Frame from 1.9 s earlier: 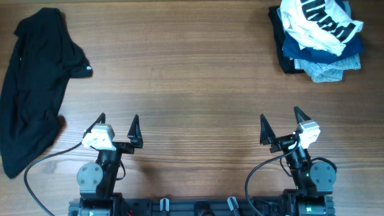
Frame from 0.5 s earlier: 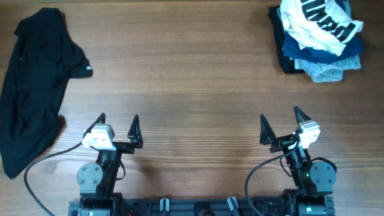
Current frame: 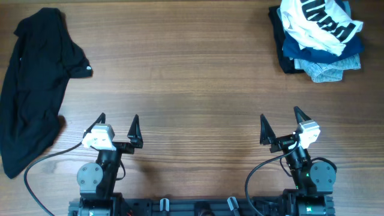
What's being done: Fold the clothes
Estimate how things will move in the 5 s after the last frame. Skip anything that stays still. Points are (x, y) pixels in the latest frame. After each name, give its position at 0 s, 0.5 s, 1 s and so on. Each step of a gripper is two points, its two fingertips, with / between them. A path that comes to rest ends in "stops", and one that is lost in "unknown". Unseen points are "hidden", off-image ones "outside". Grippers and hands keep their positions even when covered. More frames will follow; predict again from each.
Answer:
robot's left gripper: (105, 114)/(136, 115) (105, 114)/(136, 115) (105, 114)/(136, 115) (105, 114)/(136, 115) (105, 114)/(136, 115) (105, 114)/(136, 115) (105, 113)/(136, 115) (103, 111)/(134, 113) (93, 103)/(127, 105) (95, 78)/(129, 75) (113, 67)/(142, 63)
robot's right gripper: (263, 115)/(294, 107) (263, 115)/(294, 107) (263, 115)/(294, 107) (263, 115)/(294, 107) (263, 115)/(294, 107) (263, 115)/(294, 107) (267, 113)/(298, 106) (268, 112)/(300, 103) (269, 96)/(304, 85) (258, 48)/(288, 36) (249, 47)/(273, 40)

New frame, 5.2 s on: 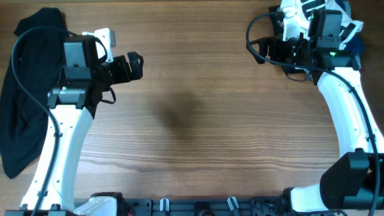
black shirt: (38, 89) (38, 89) (38, 89) (38, 89) (38, 89) (38, 88) (53, 86) (119, 82) (161, 70) (169, 60) (168, 56)
robot's left gripper: (112, 62)/(141, 58) (57, 60)/(84, 47) (39, 84)/(59, 68) (47, 91)/(60, 80) (47, 85)/(55, 78) (52, 83)/(52, 83) (51, 60)/(51, 60) (159, 45)/(159, 45) outside outside outside
robot's right gripper: (248, 45)/(271, 39) (247, 47)/(270, 41) (245, 50)/(267, 44) (244, 50)/(264, 45) (244, 51)/(263, 46) (244, 50)/(262, 46) (245, 50)/(262, 46) (251, 45)/(267, 43) (257, 48)/(271, 49) (212, 55)/(225, 46) (192, 51)/(205, 34)

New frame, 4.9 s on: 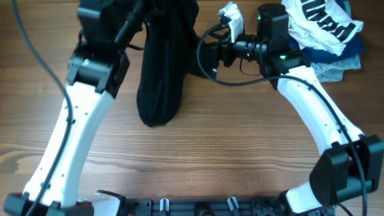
black shirt: (168, 56) (167, 57) (166, 57) (164, 58) (163, 59) (161, 60) (158, 59) (163, 55) (176, 66) (179, 68) (155, 96)
robot's left gripper: outside outside outside outside outside outside outside outside (85, 31)/(85, 31) (86, 39)/(86, 39) (24, 60)/(24, 60)
robot's right gripper: (194, 49)/(208, 33) (179, 62)/(189, 44) (179, 65)/(189, 50) (182, 62)/(192, 50) (180, 68)/(190, 56) (177, 69)/(182, 62) (181, 64)/(181, 64) (237, 40)/(237, 39) (275, 33)/(275, 33) (277, 40)/(277, 40) (325, 65)/(325, 65)

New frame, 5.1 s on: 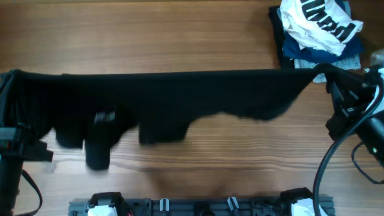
black shirt: (149, 103) (169, 90) (169, 53) (168, 16) (165, 23) (144, 69) (159, 63) (158, 18) (161, 33) (174, 58) (182, 68)
robot's left gripper: (15, 69)/(15, 69) (54, 5)/(54, 5) outside outside outside outside outside outside (80, 21)/(80, 21) (97, 67)/(97, 67) (133, 104)/(134, 104)
robot's right gripper: (328, 67)/(329, 67) (283, 14)/(283, 14) outside outside (272, 4)/(272, 4) (330, 20)/(330, 20) outside outside (266, 13)/(266, 13) (274, 51)/(275, 51) (278, 79)/(279, 79)

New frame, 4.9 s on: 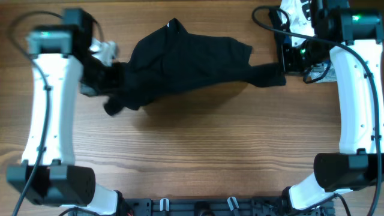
black shirt: (181, 65) (186, 82) (188, 90) stops
robot's left gripper: (124, 93)/(124, 93) (150, 144)/(151, 144) (142, 155)/(170, 151) (144, 104)/(173, 102) (143, 58)/(173, 56) (115, 33)/(143, 27) (119, 41)/(144, 34) (125, 41)/(148, 36) (134, 45)/(154, 42) (137, 45)/(137, 45) (109, 47)/(109, 47)
robot's right gripper: (279, 72)/(279, 72) (278, 109)/(278, 109) (263, 128)/(290, 135) (253, 81)/(278, 86) (257, 51)/(282, 51) (260, 46)/(284, 45) (260, 49)/(284, 47) (258, 51)/(281, 50) (257, 49)/(281, 48) (255, 45)/(276, 44) (247, 47)/(266, 46)

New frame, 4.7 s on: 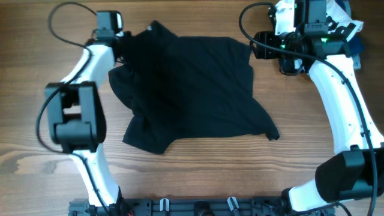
black shirt: (186, 89) (185, 89) (184, 89) (184, 89) (183, 88) (182, 86) (181, 84) (180, 83) (179, 82) (179, 79) (179, 74)
robot's left gripper: (123, 41)/(123, 41) (99, 53)/(119, 47) (89, 13)/(116, 8) (110, 30)/(132, 28) (124, 33)/(142, 33) (133, 29)/(133, 29) outside outside (122, 1)/(123, 1) outside outside
robot's right gripper: (252, 44)/(271, 42) (244, 45)/(262, 43) (242, 48)/(259, 47) (242, 52)/(259, 51) (242, 52)/(259, 51) (243, 47)/(258, 46) (243, 31)/(256, 30) (235, 42)/(247, 43) (230, 41)/(233, 41) (234, 30)/(234, 30) (264, 13)/(264, 13)

